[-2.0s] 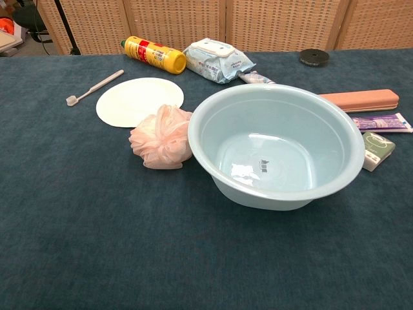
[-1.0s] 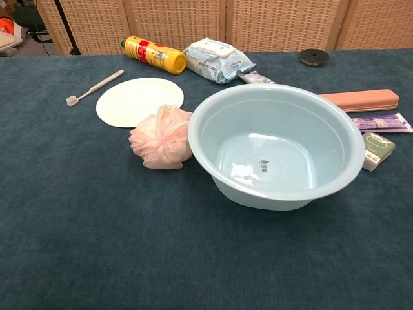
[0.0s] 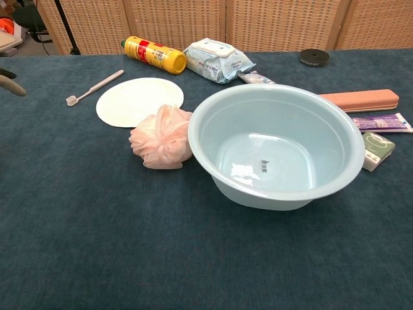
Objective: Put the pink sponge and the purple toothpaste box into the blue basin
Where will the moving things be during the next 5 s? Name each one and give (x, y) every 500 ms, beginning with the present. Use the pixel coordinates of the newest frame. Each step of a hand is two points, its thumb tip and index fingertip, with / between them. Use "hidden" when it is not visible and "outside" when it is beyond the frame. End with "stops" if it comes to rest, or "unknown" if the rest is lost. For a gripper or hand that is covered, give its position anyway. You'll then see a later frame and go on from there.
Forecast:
pink mesh bath sponge: (163, 137) (163, 137) (163, 137) (164, 138) (162, 137) (127, 75) (152, 40) (208, 53) (267, 127) (273, 153) (273, 154)
left robot hand: (0, 147)/(25, 95) (82, 141)/(101, 90) (126, 161)/(144, 110) (151, 165)/(162, 120) (155, 153)/(157, 126) (115, 91)/(116, 62) (135, 60)/(137, 25) (185, 72)/(189, 32) (205, 94)/(215, 47) (145, 99)/(162, 48) outside

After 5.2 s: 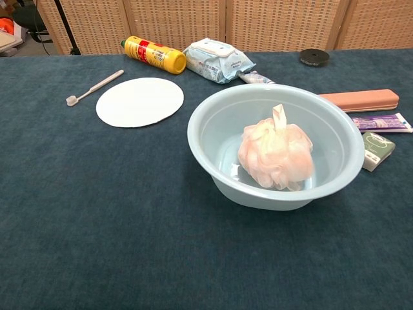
purple toothpaste box: hidden hidden hidden hidden hidden hidden hidden hidden (407, 138) (363, 107) (318, 120)
right robot hand: outside outside outside outside outside outside outside outside outside (363, 139)/(336, 102) (316, 156)/(291, 115)

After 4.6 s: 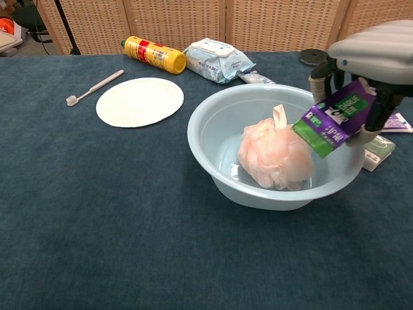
purple toothpaste box: (347, 111) (311, 123) (336, 121) stops
right robot hand: (347, 143)/(321, 107) (308, 159)/(283, 118) (309, 147)/(265, 85) (374, 118)/(352, 56) (412, 100)/(405, 39) outside outside (409, 138)/(383, 86) (390, 151)/(352, 102) (385, 156)/(352, 115) (389, 160)/(364, 125)

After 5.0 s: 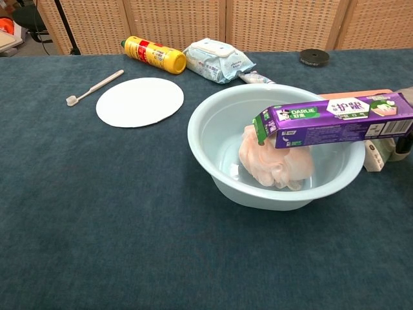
purple toothpaste box: (336, 121) (336, 121) (336, 121) (336, 126) (333, 128) (331, 127) (331, 127) (331, 127) (331, 127) (331, 127) (330, 131)
purple toothpaste tube: hidden hidden hidden (405, 71) (408, 57) (410, 36) (411, 27) hidden hidden (399, 35) (364, 55)
green and white tissue pack: (378, 149) (380, 147) (385, 143) (399, 114) (405, 87) (405, 71) (406, 65) (408, 71) (410, 77) (397, 73) (356, 87)
right robot hand: (389, 160)/(364, 125) (390, 160)/(369, 127) (393, 158)/(374, 124) (406, 127)/(387, 101) (412, 98)/(400, 76) (412, 81)/(406, 56) (412, 74)/(408, 46) (412, 79)/(412, 50) outside (394, 90)/(372, 60) (360, 107)/(338, 76)

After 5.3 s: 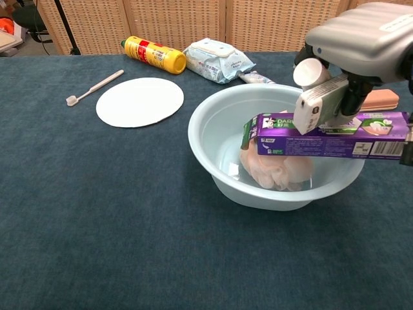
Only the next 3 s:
purple toothpaste box: (329, 135) (326, 140) (316, 141) (309, 144) (310, 150) (310, 157) (310, 157)
purple toothpaste tube: (329, 75) (313, 108) (288, 125) stops
green and white tissue pack: (323, 103) (300, 114) (225, 150) (221, 156) stops
right robot hand: (326, 124)/(305, 92) (323, 123)/(296, 85) (319, 118)/(279, 67) (380, 116)/(336, 61) (412, 119)/(409, 62) outside outside

